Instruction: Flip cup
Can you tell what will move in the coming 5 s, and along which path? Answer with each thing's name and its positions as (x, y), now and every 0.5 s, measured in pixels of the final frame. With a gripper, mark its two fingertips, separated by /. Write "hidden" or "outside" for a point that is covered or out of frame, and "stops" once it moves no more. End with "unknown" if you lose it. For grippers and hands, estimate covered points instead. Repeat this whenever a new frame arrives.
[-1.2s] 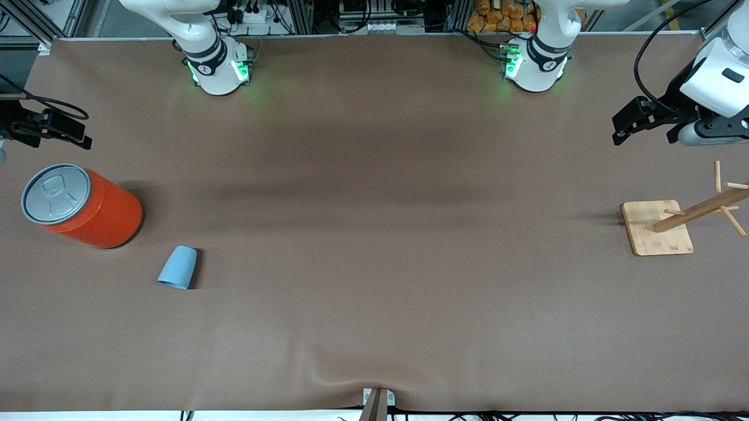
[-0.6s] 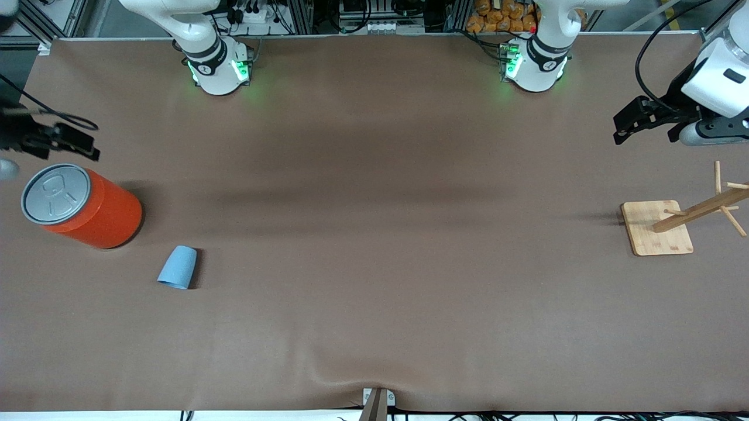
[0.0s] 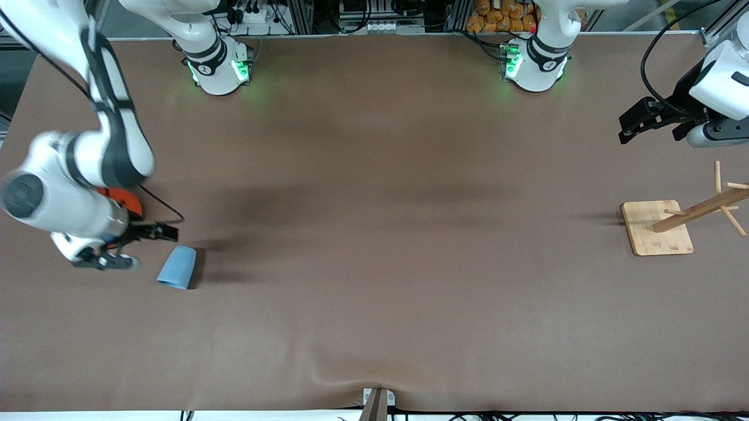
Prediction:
light blue cup: (178, 268) (180, 270) (204, 268) (332, 244) (374, 227) (372, 244) stops
robot's left gripper: (622, 140)/(672, 137) (621, 140)/(670, 137) (619, 140)/(668, 137) (615, 143)/(664, 140) (590, 165)/(635, 163) (519, 198)/(553, 198) (431, 250)/(455, 244) (397, 257)/(413, 258) (377, 249)/(392, 254) (367, 239)/(380, 245) (364, 239)/(366, 240)
robot's right gripper: (139, 237)/(174, 238) (156, 266)/(187, 265) (174, 274)/(199, 267) (335, 240)/(349, 218) (363, 237)/(369, 210) (261, 226)/(288, 196) (125, 229)/(164, 210) (57, 157)/(101, 152) (44, 131)/(89, 131) (46, 134)/(93, 133) (47, 137)/(94, 136)

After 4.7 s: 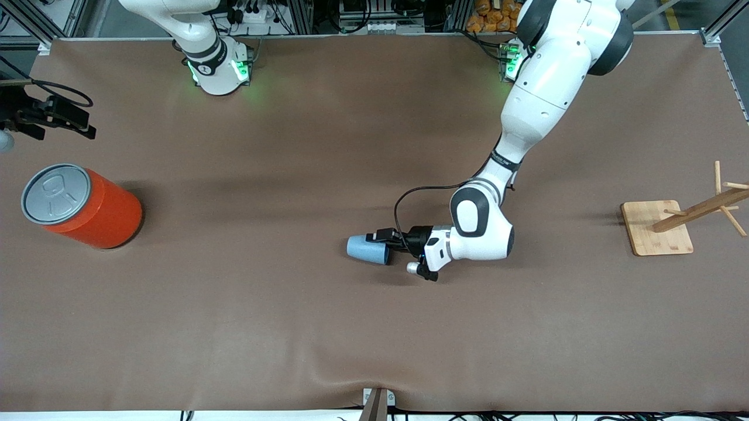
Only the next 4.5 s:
light blue cup: (369, 249) (377, 249) (431, 254) (538, 254) (556, 244) stops
robot's left gripper: (365, 238)/(374, 243) (369, 239)/(371, 240) (424, 245)/(426, 246) (533, 246)/(536, 247) (549, 237)/(551, 237) (542, 238)/(562, 241) (582, 215)/(623, 221) (619, 174)/(666, 176) (612, 153)/(660, 156) (622, 141)/(671, 142)
robot's right gripper: (46, 135)/(93, 134) (50, 138)/(96, 137) (48, 138)/(95, 137) (48, 139)/(95, 138) (51, 141)/(98, 140) (47, 150)/(94, 150) (56, 165)/(102, 165) (60, 173)/(105, 172) (42, 156)/(89, 155) (19, 130)/(66, 131)

